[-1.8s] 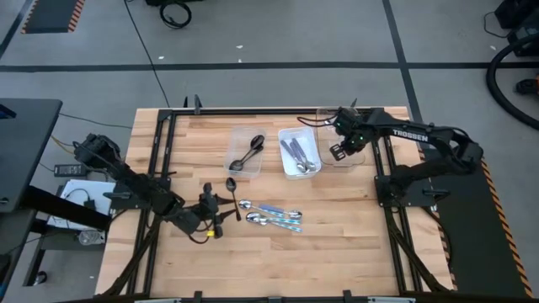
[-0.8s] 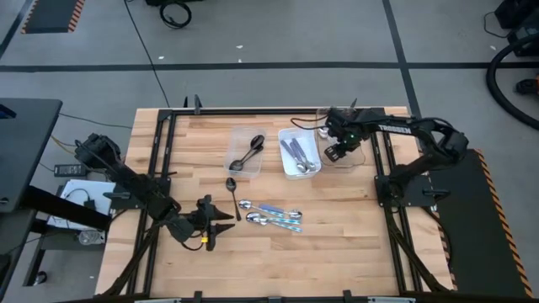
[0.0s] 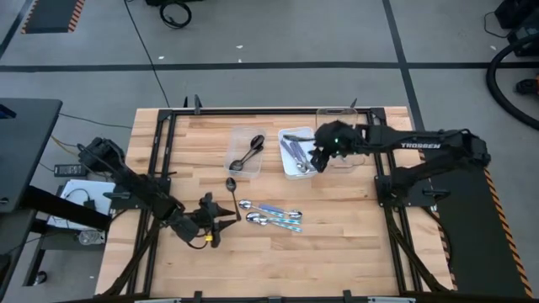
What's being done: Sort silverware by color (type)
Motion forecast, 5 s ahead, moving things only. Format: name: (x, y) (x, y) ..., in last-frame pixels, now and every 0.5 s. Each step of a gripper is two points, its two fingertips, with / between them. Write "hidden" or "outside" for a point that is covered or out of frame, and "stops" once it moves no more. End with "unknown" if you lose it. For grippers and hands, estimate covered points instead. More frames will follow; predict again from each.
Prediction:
blue patterned spoon: (277, 224) (277, 224) (277, 224) (277, 224) (277, 224) (277, 224) (279, 224) (281, 225) (286, 221) (294, 200) (301, 183)
robot's left gripper: (235, 213)/(237, 220) (239, 203)/(241, 210) (239, 208)/(241, 216) (237, 215)/(238, 222) (236, 212)/(238, 219) (236, 210)/(238, 217) (235, 215)/(237, 222) (234, 218)/(235, 225) (238, 211)/(239, 219) (241, 205)/(243, 212) (241, 205)/(243, 213)
robot's right gripper: (309, 152)/(314, 145) (297, 181)/(301, 173) (287, 202)/(290, 193) (278, 215)/(280, 206) (275, 234)/(276, 224) (283, 232)/(284, 222) (292, 231)/(292, 227) (297, 237)/(297, 235) (298, 227)/(298, 225) (307, 204)/(308, 203) (314, 190)/(314, 189)

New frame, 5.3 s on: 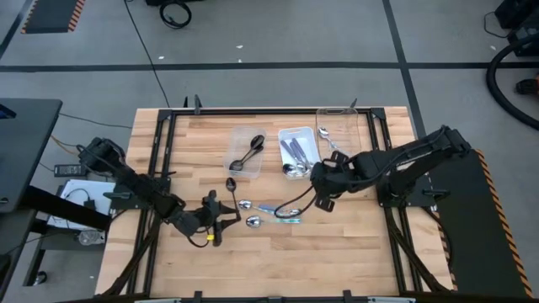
blue patterned spoon: (307, 173) (318, 154) (330, 135) (335, 130) (335, 134) (335, 141) (332, 145) stops
robot's left gripper: (239, 212)/(241, 220) (235, 221)/(236, 229) (234, 224)/(235, 231) (236, 217)/(237, 225) (238, 211)/(239, 219) (239, 212)/(240, 220) (235, 222)/(236, 230) (234, 222)/(236, 228) (241, 227)/(242, 234) (243, 226)/(245, 233) (248, 221)/(249, 228)
robot's right gripper: (319, 183)/(319, 181) (332, 154)/(333, 153) (340, 136)/(341, 135) (341, 130)/(342, 129) (344, 140)/(345, 139) (343, 149)/(344, 148) (338, 151)/(341, 149) (330, 145)/(336, 140) (313, 150)/(318, 143) (293, 192)/(295, 184) (284, 224)/(284, 214)

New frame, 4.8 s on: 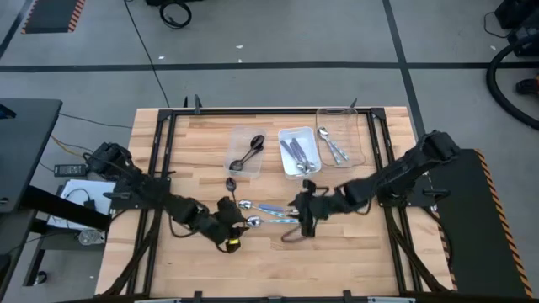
blue patterned spoon: (272, 221) (272, 221) (272, 221) (272, 221) (272, 220) (269, 224) (271, 219) (273, 210) (276, 203) (278, 199) (279, 199)
purple-handled spoon: (280, 210) (280, 210) (280, 210) (280, 210) (281, 208) (281, 200) stops
robot's left gripper: (247, 221)/(249, 229) (248, 219)/(250, 226) (261, 217)/(263, 224) (261, 218)/(263, 226) (259, 221)/(260, 225) (258, 228)/(258, 229) (263, 213)/(263, 214) (265, 204)/(265, 205) (268, 195)/(268, 196) (274, 193)/(274, 194) (276, 192)/(276, 194)
robot's right gripper: (287, 215)/(288, 206) (282, 226)/(283, 217) (284, 230)/(284, 220) (284, 234)/(284, 224) (285, 234)/(284, 224) (287, 233)/(287, 223) (293, 227)/(294, 217) (290, 218)/(292, 207) (288, 208)/(290, 196) (290, 201)/(292, 191) (292, 198)/(292, 196)

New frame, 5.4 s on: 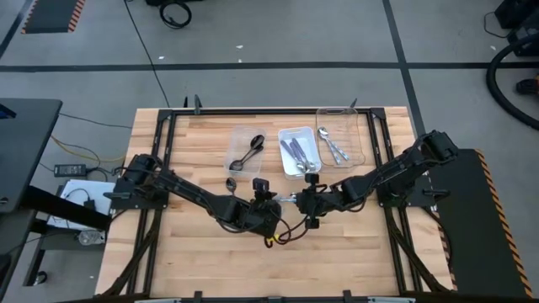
blue patterned spoon: (280, 199) (300, 174) (320, 148) (336, 133) (337, 134) (335, 136) (333, 137) stops
robot's left gripper: (276, 192)/(276, 200) (273, 207)/(275, 220) (269, 223)/(271, 236) (266, 224)/(268, 236) (260, 215)/(262, 226) (252, 213)/(251, 224) (252, 221)/(249, 229) (256, 216)/(254, 224) (246, 208)/(245, 216) (248, 208)/(247, 216) (249, 205)/(248, 213)
robot's right gripper: (294, 202)/(294, 200) (305, 190)/(306, 188) (326, 153)/(327, 151) (347, 136)/(348, 134) (346, 140)/(347, 138) (338, 143)/(339, 142) (332, 146)/(335, 142) (326, 141)/(333, 135) (313, 140)/(318, 132) (305, 165)/(308, 156) (305, 181)/(308, 172)

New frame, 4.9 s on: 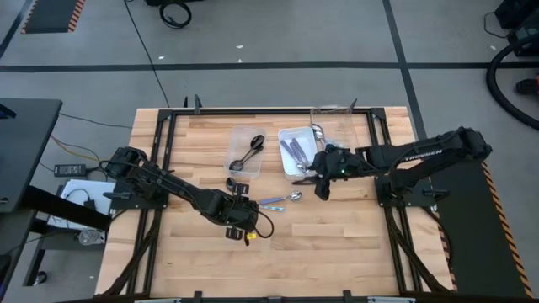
robot's left gripper: (249, 205)/(248, 213) (260, 207)/(258, 216) (262, 207)/(261, 215) (249, 205)/(248, 213) (240, 194)/(236, 202) (241, 191)/(233, 199) (241, 193)/(233, 199) (238, 193)/(230, 199) (235, 195)/(230, 199) (230, 202)/(229, 202) (234, 209)/(234, 209)
robot's right gripper: (305, 178)/(308, 169) (304, 193)/(307, 184) (296, 215)/(297, 205) (297, 222)/(298, 211) (295, 226)/(297, 216) (295, 232)/(296, 221) stops

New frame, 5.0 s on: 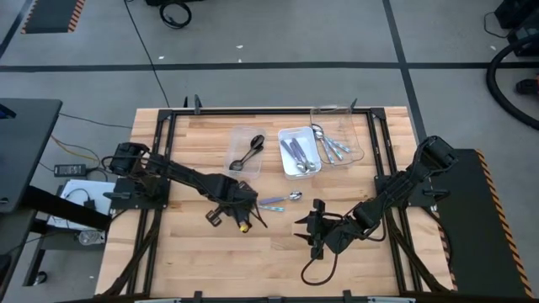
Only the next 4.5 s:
black spoon: (237, 208) (243, 208) (254, 185) (259, 160) (254, 146) (245, 150) (238, 154) stops
robot's left gripper: (234, 209)/(234, 209) (240, 209)/(240, 209) (253, 192)/(253, 192) (266, 161)/(266, 161) (250, 141)/(250, 141) (245, 150)/(245, 150) (239, 156)/(239, 156) (239, 157)/(240, 158) (245, 155)/(249, 160) (254, 181)/(256, 189)
robot's right gripper: (295, 234)/(295, 223) (292, 231)/(292, 220) (290, 229)/(291, 218) (289, 229)/(290, 218) (288, 228)/(289, 217) (287, 227)/(288, 216) (288, 227)/(288, 216) (288, 227)/(288, 216) (289, 224)/(289, 213) (287, 220)/(288, 209)

